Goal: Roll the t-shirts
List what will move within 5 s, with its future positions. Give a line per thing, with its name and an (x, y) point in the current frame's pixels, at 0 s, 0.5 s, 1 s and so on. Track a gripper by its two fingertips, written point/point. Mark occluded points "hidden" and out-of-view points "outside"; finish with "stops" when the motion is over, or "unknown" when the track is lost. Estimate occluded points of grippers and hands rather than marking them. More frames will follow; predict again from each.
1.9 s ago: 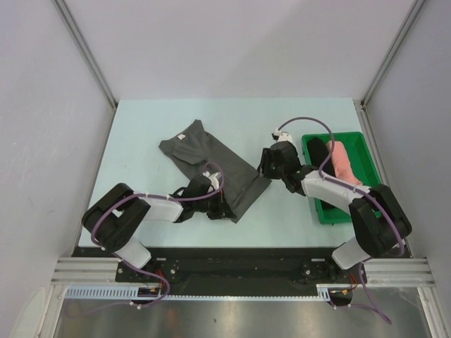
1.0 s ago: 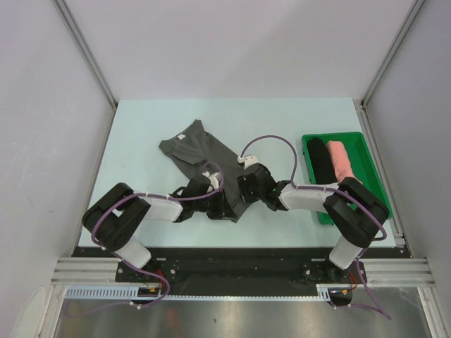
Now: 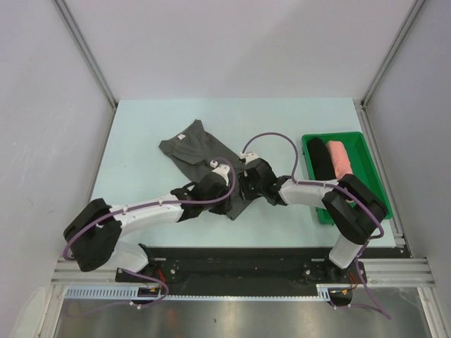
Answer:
robot's left gripper: (228, 206)/(231, 207) (228, 210)/(228, 210) (228, 210)/(228, 210) (228, 209)/(228, 209) (229, 197)/(237, 201) (238, 201)/(249, 208) (237, 203)/(248, 211) (240, 204)/(243, 206) (243, 205)/(243, 205) (244, 207)/(244, 207) (245, 208)/(245, 208)
robot's right gripper: (241, 194)/(246, 192) (242, 192)/(247, 191) (251, 182)/(257, 181) (250, 180)/(255, 179) (250, 180)/(255, 179) (250, 180)/(255, 180) (250, 180)/(255, 179) (250, 180)/(255, 179) (253, 170)/(265, 171) (268, 175)/(281, 180) (260, 178)/(270, 184)

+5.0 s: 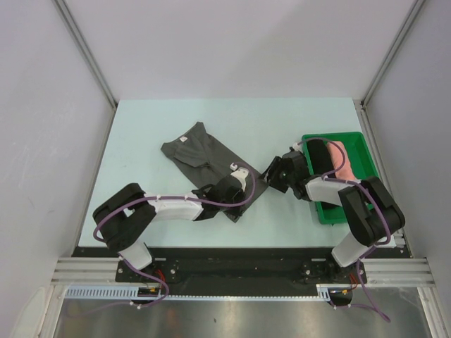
dark grey t-shirt: (215, 171) (215, 171) (216, 171) (216, 171) (221, 173) (227, 175) (232, 178) (235, 180) stops
robot's left gripper: (245, 208)/(245, 208) (244, 205)/(247, 206) (239, 207)/(252, 214) (233, 212)/(244, 220) (239, 214)/(241, 216) (254, 224)/(255, 225) (256, 225)/(257, 226) (251, 231)/(253, 231) (246, 213)/(256, 219) (256, 207)/(270, 216) (261, 210)/(273, 218)
robot's right gripper: (260, 178)/(270, 183) (267, 181)/(267, 181) (269, 182)/(269, 182) (270, 182)/(270, 182) (274, 184)/(274, 184) (287, 187)/(287, 187) (290, 185)/(290, 185) stops

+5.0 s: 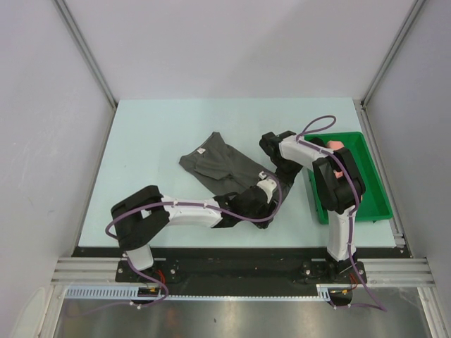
robot's left gripper: (260, 210)/(272, 218) (269, 215)/(271, 217) (264, 215)/(264, 215) (260, 218)/(260, 218) (259, 219)/(259, 219) (258, 219)/(258, 219) (257, 219)/(257, 219) (255, 220)/(259, 219) (249, 221)/(256, 220) (250, 222)/(260, 224) (251, 226)/(257, 228)
robot's right gripper: (292, 185)/(292, 185) (292, 185)/(292, 185) (289, 184)/(297, 187) (279, 173)/(299, 183) (280, 181)/(295, 188) (276, 194)/(279, 195) (272, 197)/(274, 198) stops

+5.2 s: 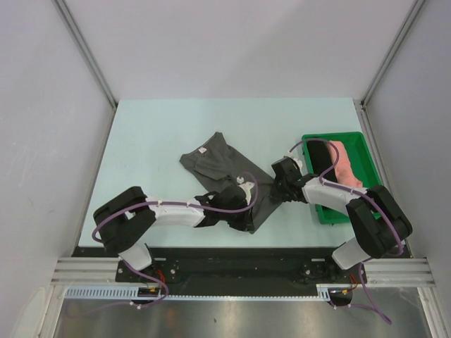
robot's left gripper: (252, 228)/(254, 228) (248, 226)/(252, 226) (244, 207)/(254, 212) (255, 210)/(266, 217) (253, 213)/(263, 220) (252, 216)/(260, 221) (253, 209)/(263, 215) (256, 214)/(265, 220) (255, 214)/(262, 219) (256, 217)/(259, 219) (256, 217)/(259, 219)
robot's right gripper: (272, 196)/(272, 196) (271, 195)/(271, 195) (270, 194)/(271, 195) (270, 194)/(271, 194) (270, 194)/(271, 194) (270, 194)/(271, 194) (270, 194)/(271, 194) (270, 194)/(271, 194) (270, 194)/(271, 195) (268, 189)/(278, 192) (277, 189)/(286, 193)

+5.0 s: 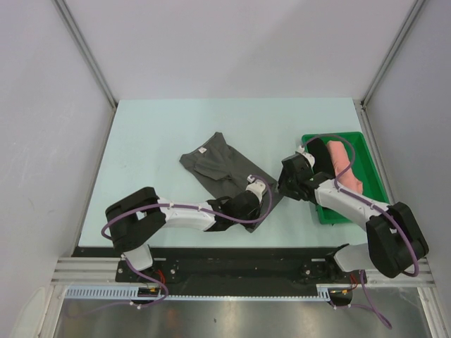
robot's left gripper: (256, 217)/(259, 219) (256, 218)/(259, 219) (253, 217)/(260, 220) (260, 211)/(272, 221) (261, 212)/(272, 224) (261, 212)/(267, 219) (263, 217)/(264, 217) (257, 218)/(258, 218) stops
robot's right gripper: (277, 189)/(287, 193) (275, 190)/(283, 194) (282, 195)/(282, 195) (284, 195)/(284, 195) (286, 198)/(286, 198) (286, 199)/(286, 199) (278, 182)/(294, 190) (279, 189)/(290, 194) (275, 196)/(285, 201) (276, 197)/(287, 202) (272, 194)/(286, 201)

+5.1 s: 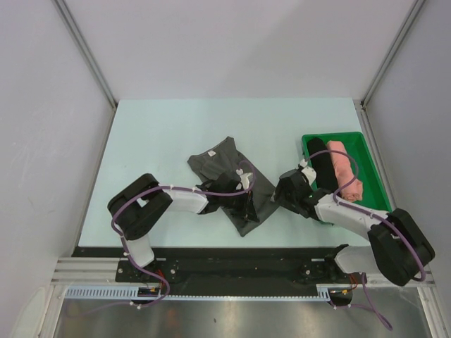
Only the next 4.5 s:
robot's left gripper: (258, 221)/(259, 221) (258, 221)/(259, 221) (252, 217)/(260, 219) (253, 205)/(266, 216) (254, 210)/(267, 223) (259, 218)/(259, 218) (262, 220)/(262, 220) (263, 226)/(263, 226) stops
robot's right gripper: (272, 197)/(286, 204) (283, 201)/(284, 201) (283, 200)/(283, 200) (283, 200)/(283, 200) (283, 199)/(283, 199) (283, 199)/(283, 199) (282, 186)/(300, 195) (289, 202)/(301, 209) (281, 204)/(291, 209) (278, 204)/(287, 208)

